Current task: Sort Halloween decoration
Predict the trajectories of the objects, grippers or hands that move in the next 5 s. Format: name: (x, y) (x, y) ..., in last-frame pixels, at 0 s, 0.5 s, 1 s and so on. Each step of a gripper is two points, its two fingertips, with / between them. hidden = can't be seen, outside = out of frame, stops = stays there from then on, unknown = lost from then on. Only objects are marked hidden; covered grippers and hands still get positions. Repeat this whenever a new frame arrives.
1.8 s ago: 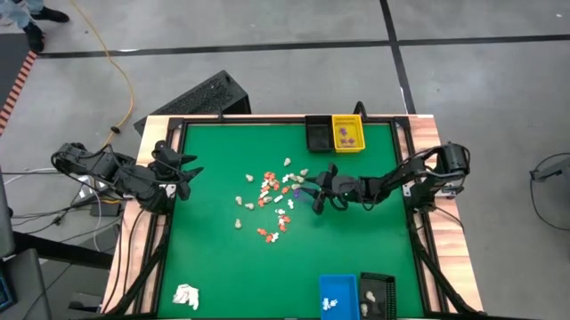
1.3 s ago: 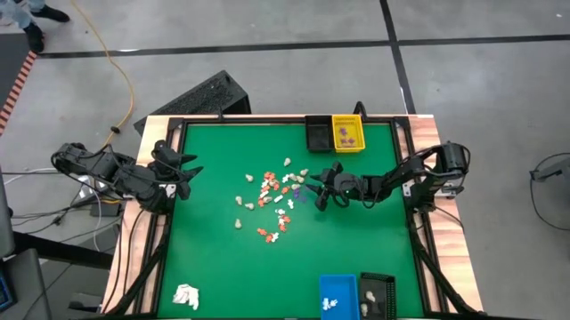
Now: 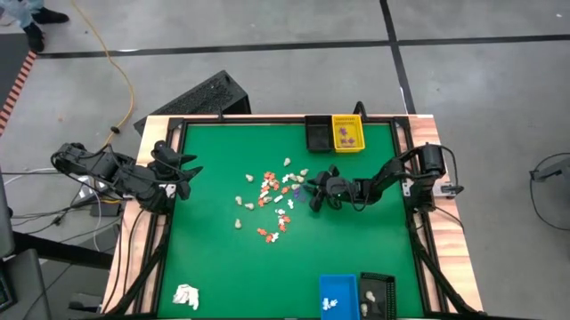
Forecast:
purple spider decoration: (304, 187) hidden hidden hidden hidden (341, 144) stops
purple spider decoration: (303, 199) (303, 199) (303, 199) (303, 199) (303, 199) (303, 199) (303, 198) (304, 196) (304, 194) (308, 184) (330, 151)
robot's right gripper: (306, 187)/(310, 181) (305, 184)/(306, 184) (325, 153)/(325, 153) (345, 132)/(347, 131) (332, 140)/(337, 137) (307, 188)/(309, 183) (301, 202)/(304, 196) (304, 200)/(306, 194) (306, 194)/(307, 193) (305, 185)/(305, 185) (335, 148)/(335, 148)

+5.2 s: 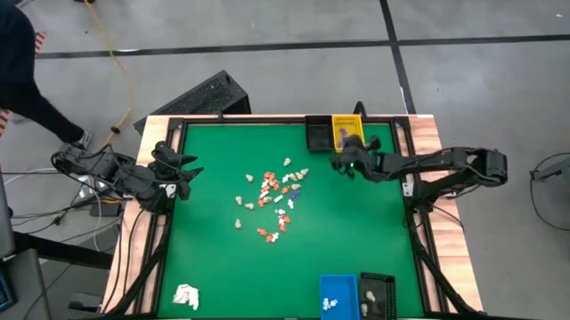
purple spider decoration: (297, 193) (297, 193) (297, 193) (297, 193) (294, 192) (293, 189) hidden (322, 194) stops
purple spider decoration: (295, 196) (295, 196) (295, 196) (295, 196) (293, 194) (292, 191) hidden (320, 196) stops
robot's right gripper: (345, 140)/(345, 140) (344, 138)/(350, 136) (304, 177)/(307, 171) (297, 195)/(300, 189) (292, 193)/(293, 191) (292, 188)/(292, 188) (314, 186)/(314, 186) (322, 192)/(322, 192) stops

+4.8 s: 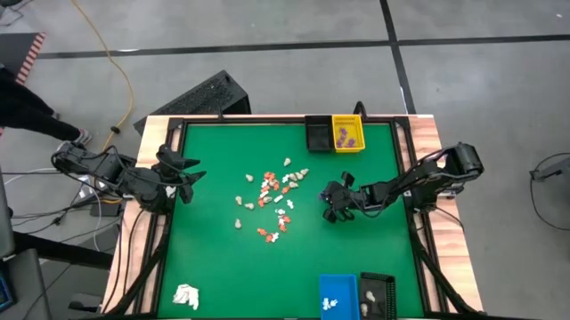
robot's right gripper: (321, 194)/(322, 192) (321, 194)/(323, 189) (321, 191)/(323, 186) (324, 194)/(327, 189) (325, 189)/(325, 189) (339, 157)/(339, 157) (358, 130)/(358, 130) (352, 126)/(357, 126) (339, 126)/(344, 124) (328, 135)/(333, 132) (317, 155)/(320, 151)

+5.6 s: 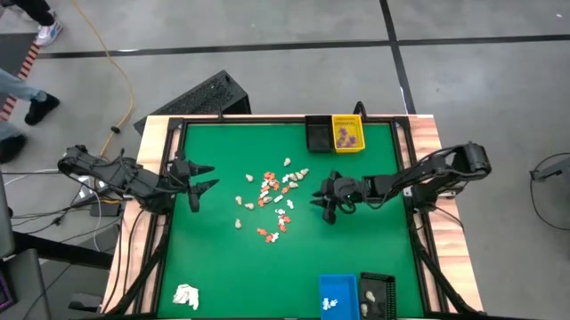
purple spider decoration: hidden hidden (321, 196) hidden hidden hidden hidden hidden hidden (347, 141) (347, 141)
robot's right gripper: (311, 202)/(312, 196) (301, 200)/(302, 194) (312, 197)/(314, 191) (320, 196)/(322, 191) (325, 190)/(325, 190) (323, 174)/(323, 174) (346, 133)/(346, 133) (345, 126)/(352, 125) (324, 143)/(330, 138) (301, 192)/(304, 183) (283, 205)/(288, 197)

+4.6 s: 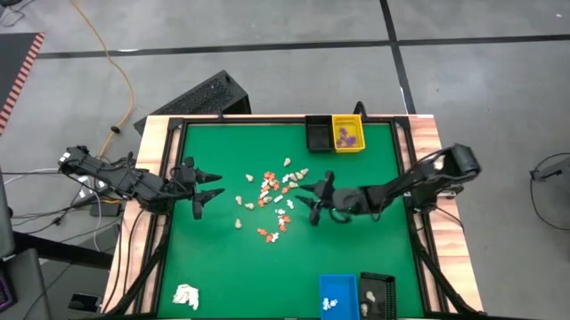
white ghost decoration: (290, 204) (290, 204) (291, 203) (292, 194) (296, 169) hidden hidden (313, 135) hidden (313, 137) hidden
robot's right gripper: (296, 194)/(299, 186) (284, 204)/(290, 197) (288, 204)/(294, 197) (291, 202)/(294, 200) (289, 185)/(289, 184) (316, 129)/(316, 129) (317, 130)/(323, 128) (315, 141)/(321, 136) (321, 131)/(328, 127) (313, 132)/(319, 128) (312, 136)/(319, 133)

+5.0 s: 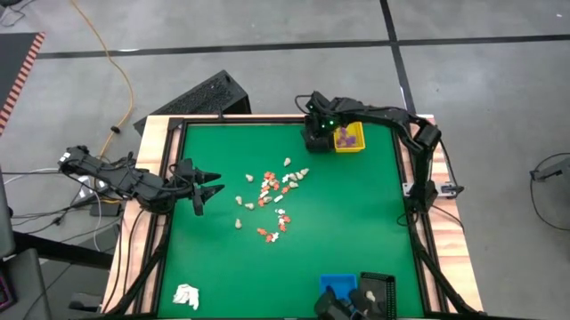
white ghost decoration: hidden hidden hidden hidden hidden hidden (349, 265) (340, 295) hidden (340, 284) (340, 284)
robot's right gripper: (312, 136)/(319, 133) (311, 135)/(317, 133) (311, 139)/(318, 136) (317, 139)/(317, 139) (317, 138)/(317, 138) (335, 177)/(335, 177) (354, 273)/(354, 273) (346, 303)/(346, 302) (345, 303)/(349, 295) (306, 234)/(308, 226) (286, 193)/(288, 185)

